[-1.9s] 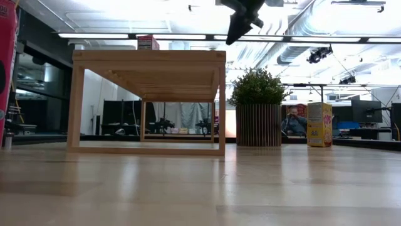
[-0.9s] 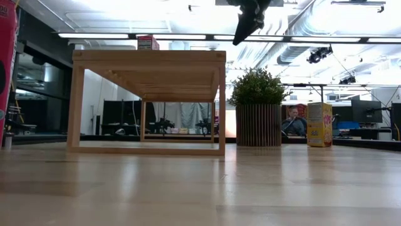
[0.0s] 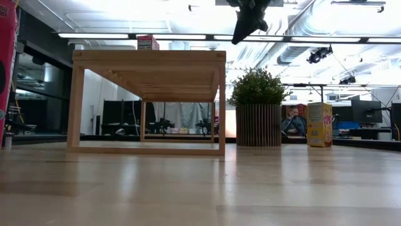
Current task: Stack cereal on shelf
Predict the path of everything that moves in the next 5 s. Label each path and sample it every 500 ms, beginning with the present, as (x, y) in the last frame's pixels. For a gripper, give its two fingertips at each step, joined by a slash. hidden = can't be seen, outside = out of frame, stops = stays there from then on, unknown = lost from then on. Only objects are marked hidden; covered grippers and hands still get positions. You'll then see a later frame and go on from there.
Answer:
red Froot Loops cereal box: (2, 75) (2, 75) (3, 77) (12, 55) hidden hidden hidden (170, 41) (166, 46) (167, 48) (178, 53)
robot's left gripper: outside outside outside outside outside outside (161, 34)/(165, 31) (167, 37)/(170, 33) (164, 47)/(169, 43) (165, 47)/(169, 44) (167, 47)/(174, 42)
robot's right gripper: (233, 44)/(233, 44) (233, 44)/(233, 44) (233, 44)/(233, 44) (233, 44)/(233, 44) (232, 44)/(232, 44) (229, 42)/(229, 42) (224, 38)/(224, 38) stops

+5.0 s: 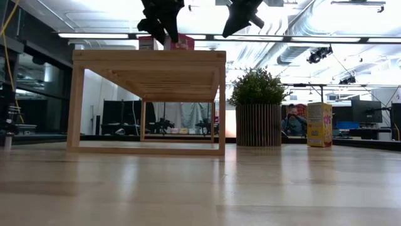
red Froot Loops cereal box: (178, 53) (179, 53) (178, 53) (179, 53) (178, 54) (178, 55) (177, 55) (175, 56) (173, 56) (172, 56) (168, 56)
robot's left gripper: (167, 47)/(174, 42) (172, 37)/(181, 29) (166, 3)/outside outside (129, 12)/(129, 12) (132, 14)/(132, 14) (130, 17)/(130, 17) (129, 17)/(129, 17) (129, 17)/(129, 17) (128, 18)/(128, 18) (122, 26)/(122, 26)
robot's right gripper: (223, 37)/(223, 37) (223, 37)/(223, 37) (220, 34)/(220, 34) (201, 44)/(201, 44) (188, 54)/(188, 54) (186, 56)/(186, 56) (193, 60)/(193, 60) (175, 56)/(175, 56) (172, 49)/(172, 49) (181, 59)/(181, 59) (175, 60)/(175, 60)

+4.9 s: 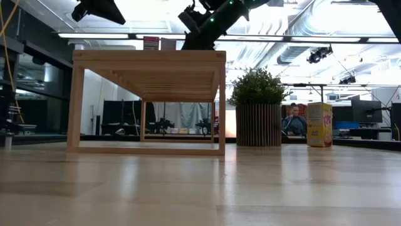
robot's right gripper: (177, 61)/(177, 61) (170, 54)/(170, 54) (181, 64)/(181, 64) (177, 57)/(177, 57) (174, 54)/(174, 54) (175, 57)/(175, 57) (179, 65)/(179, 65) (175, 76)/(175, 76) stops

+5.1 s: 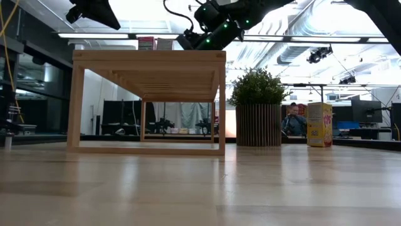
yellow Pops cereal box: (320, 125) (320, 125) (320, 125) (320, 125) (320, 125) (320, 125) (320, 125) (320, 125) (320, 125) (316, 107) (309, 62)
robot's right gripper: (176, 77)/(176, 77) (173, 76)/(173, 76) (172, 75)/(172, 75) (241, 65)/(241, 65) (293, 63)/(296, 66) (282, 47)/(300, 65) (302, 90)/(331, 96) (303, 106)/(332, 109) (305, 112)/(333, 114) (309, 116)/(328, 117) (312, 100)/(325, 100)

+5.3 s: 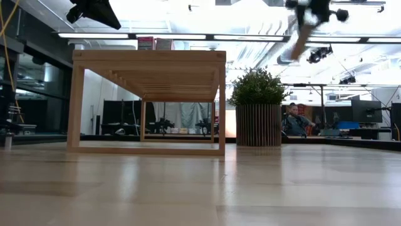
yellow Pops cereal box: (304, 35) hidden (165, 11) (165, 27) (173, 39) (176, 41) (176, 41) (176, 41) (174, 41) (166, 41) (157, 41)
robot's right gripper: (296, 34)/(306, 36) outside outside (166, 20)/(171, 26) (165, 22)/(171, 30) outside/(165, 11) (212, 3)/(215, 13) (212, 40)/(218, 49) (202, 54)/(203, 55) (190, 54)/(190, 54) (172, 51)/(172, 51)

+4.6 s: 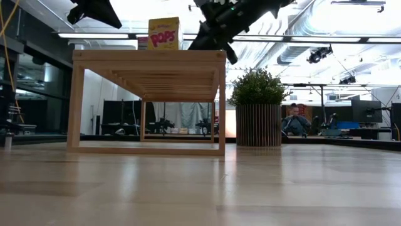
yellow Pops cereal box: (165, 41) (155, 41) (150, 41) (149, 41) (149, 40) stops
robot's left gripper: (121, 27)/(121, 27) (120, 27)/(120, 27) (113, 30)/(113, 30) (130, 30)/(130, 30) (138, 50)/(138, 50) (132, 50)/(132, 50) (135, 50)/(135, 50) (135, 41)/(135, 41) (134, 62)/(134, 62) (123, 56)/(123, 56) (127, 50)/(127, 50)
robot's right gripper: (186, 55)/(186, 55) (169, 52)/(169, 52) (162, 47)/(162, 47) (174, 44)/(174, 44) (166, 43)/(166, 43) (156, 38)/(156, 38) (156, 38)/(156, 38) (166, 56)/(166, 56) (163, 67)/(163, 67) (158, 63)/(158, 63) (154, 57)/(154, 57)

